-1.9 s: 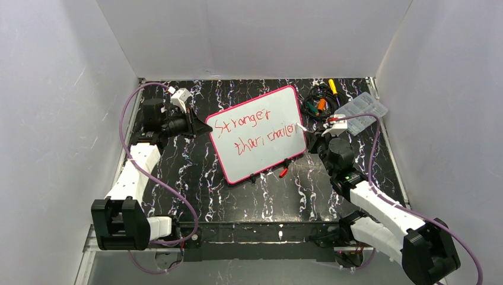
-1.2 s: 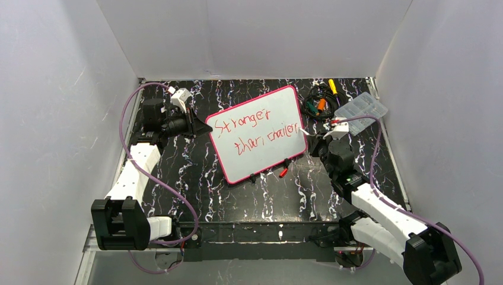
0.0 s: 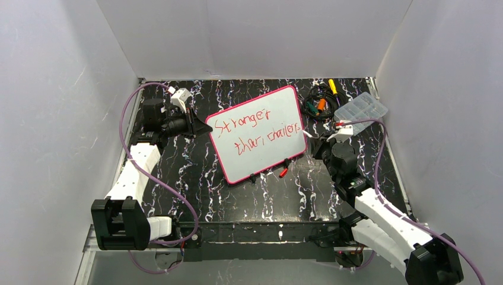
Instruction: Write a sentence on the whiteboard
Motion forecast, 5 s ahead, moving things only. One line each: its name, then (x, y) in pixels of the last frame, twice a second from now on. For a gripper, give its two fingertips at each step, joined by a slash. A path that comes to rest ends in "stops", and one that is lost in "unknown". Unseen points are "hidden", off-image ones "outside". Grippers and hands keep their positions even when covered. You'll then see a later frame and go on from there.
white marker pen: (314, 139) (312, 141) (314, 140) (315, 140) (314, 141) (294, 160) (302, 158) (327, 150) (336, 148) (324, 153) (337, 147)
robot's left gripper: (211, 128)/(212, 128) (211, 128)/(212, 128) (211, 128)/(212, 128) (201, 128)/(214, 130) (195, 125)/(213, 132) (252, 156)/(262, 174) (269, 177)/(279, 191) (281, 177)/(289, 186) (280, 172)/(286, 178) (275, 180)/(275, 180) (282, 170)/(288, 176)
robot's right gripper: (312, 138)/(314, 138) (311, 140)/(313, 140) (313, 139)/(315, 139) (315, 138)/(317, 139) (312, 141)/(315, 140) (286, 166)/(287, 165) (301, 156)/(303, 155) (326, 152)/(329, 152) (331, 150)/(334, 150) (322, 152)/(325, 151) (332, 149)/(335, 149)

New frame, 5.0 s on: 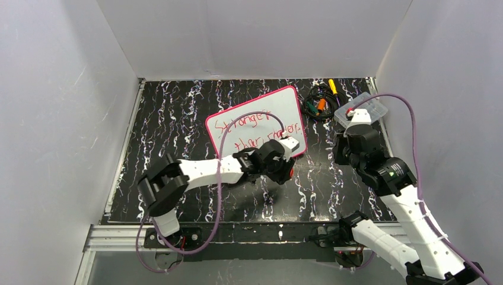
white marker pen: (339, 146) (350, 146) (351, 146) (337, 149) (302, 155) (283, 167) (281, 170) stops
red marker cap: (291, 173) hidden hidden hidden (271, 176) (259, 182) stops
robot's left gripper: (283, 171)/(290, 177) (286, 171)/(293, 175) (285, 170)/(288, 172) (276, 183)/(277, 184) (267, 177)/(268, 178) (256, 182)/(257, 184) stops
robot's right gripper: (334, 149)/(337, 149) (345, 146)/(348, 146) (345, 146)/(348, 146) (335, 148)/(338, 148) (302, 153)/(303, 152) (286, 163)/(288, 163) (286, 168)/(287, 167) (286, 169)/(287, 168) (285, 170)/(286, 169) stops

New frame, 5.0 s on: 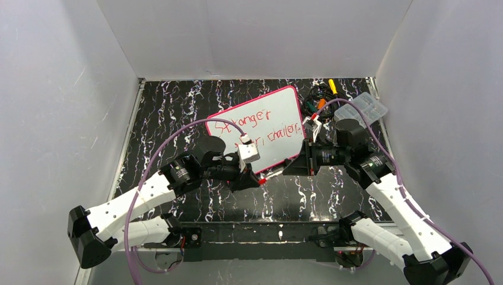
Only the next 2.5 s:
white marker pen: (280, 172) (281, 172) (284, 169) (318, 164) (330, 161) (325, 157)
red marker cap: (262, 182) (265, 181) (269, 177) (310, 172) (319, 166) (313, 162)
robot's left gripper: (260, 181)/(260, 183) (264, 181)/(265, 183) (266, 175)/(268, 179) (221, 125)/(239, 134) (155, 124)/(180, 117) (138, 138)/(164, 127)
robot's right gripper: (283, 172)/(283, 171) (282, 172)/(283, 171) (284, 168)/(286, 168) (316, 164)/(319, 164) (323, 150)/(345, 155) (338, 125)/(362, 132)

